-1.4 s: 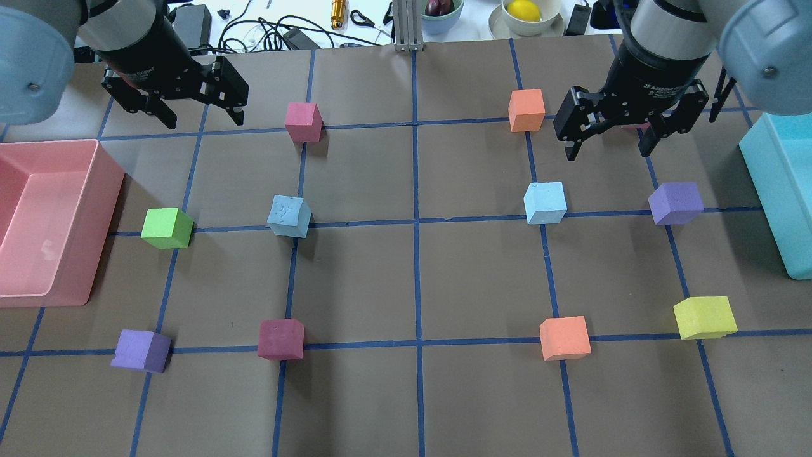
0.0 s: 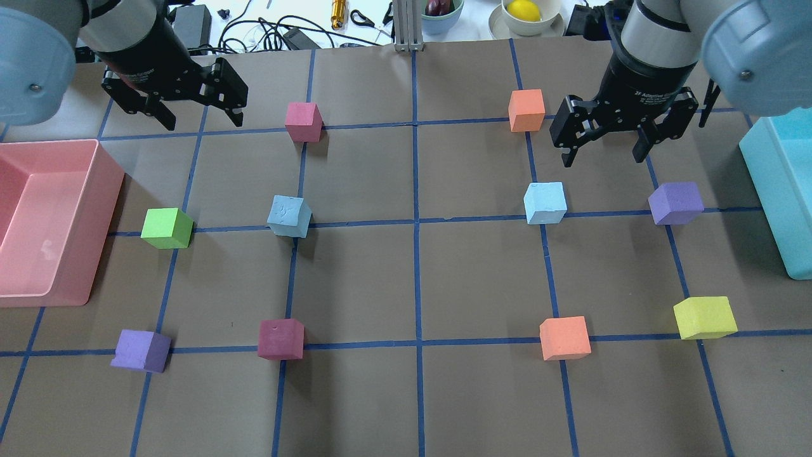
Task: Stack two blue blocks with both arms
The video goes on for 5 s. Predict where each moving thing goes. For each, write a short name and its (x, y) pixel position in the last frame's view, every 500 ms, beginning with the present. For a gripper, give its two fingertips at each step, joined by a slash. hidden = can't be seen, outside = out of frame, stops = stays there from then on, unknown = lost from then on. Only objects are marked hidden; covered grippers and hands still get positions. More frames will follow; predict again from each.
light blue block: (546, 203) (546, 203) (546, 203) (546, 203) (546, 203) (546, 203) (537, 177) (483, 137) (433, 143) (420, 151) (417, 155)
robot's left gripper: (177, 126)/(240, 122) (178, 127)/(240, 123) (183, 131)/(244, 127) (197, 133)/(254, 130) (215, 146)/(268, 143) (244, 168)/(292, 166) (267, 196)/(311, 196) (269, 208)/(312, 209) (266, 214)/(309, 217) (272, 214)/(300, 215) (273, 202)/(294, 204)
robot's right gripper: (567, 161)/(632, 157) (550, 151)/(606, 148) (534, 172)/(584, 169) (529, 198)/(576, 195) (525, 202)/(569, 199) (529, 203)/(561, 201) (528, 172)/(555, 171) (469, 137)/(496, 137) (418, 141)/(443, 142) (409, 151)/(434, 151) (406, 155)/(431, 155)

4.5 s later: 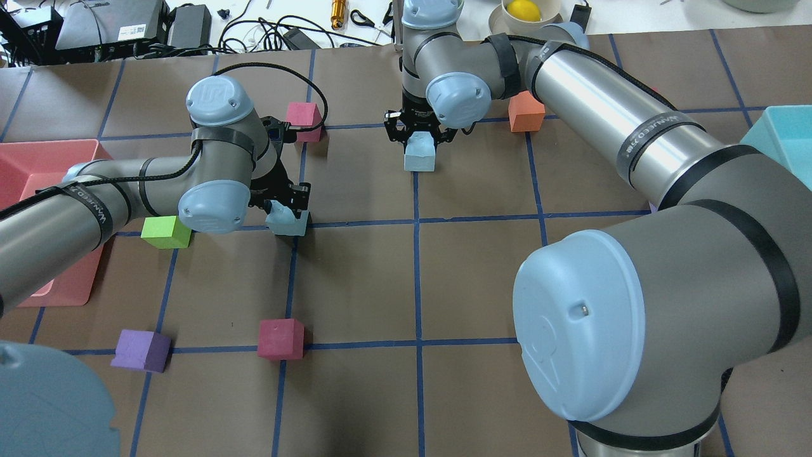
light blue block: (288, 215) (285, 202) (284, 190) (290, 175) (318, 151) (364, 135) (395, 128) (406, 133) (413, 139) (419, 140) (422, 140)
robot's left gripper: (271, 214)/(301, 216) (273, 204)/(294, 205) (270, 186)/(291, 187) (275, 177)/(297, 177) (304, 149)/(326, 147) (355, 131)/(377, 128) (383, 126)/(405, 122) (395, 131)/(416, 128) (400, 137)/(422, 134) (399, 141)/(427, 137) (381, 120)/(427, 115)
robot's right gripper: (409, 150)/(434, 151) (406, 154)/(431, 155) (398, 154)/(437, 155) (415, 124)/(460, 126) (482, 93)/(536, 97) (513, 115)/(573, 119) (533, 130)/(594, 134) (563, 115)/(627, 118) stops

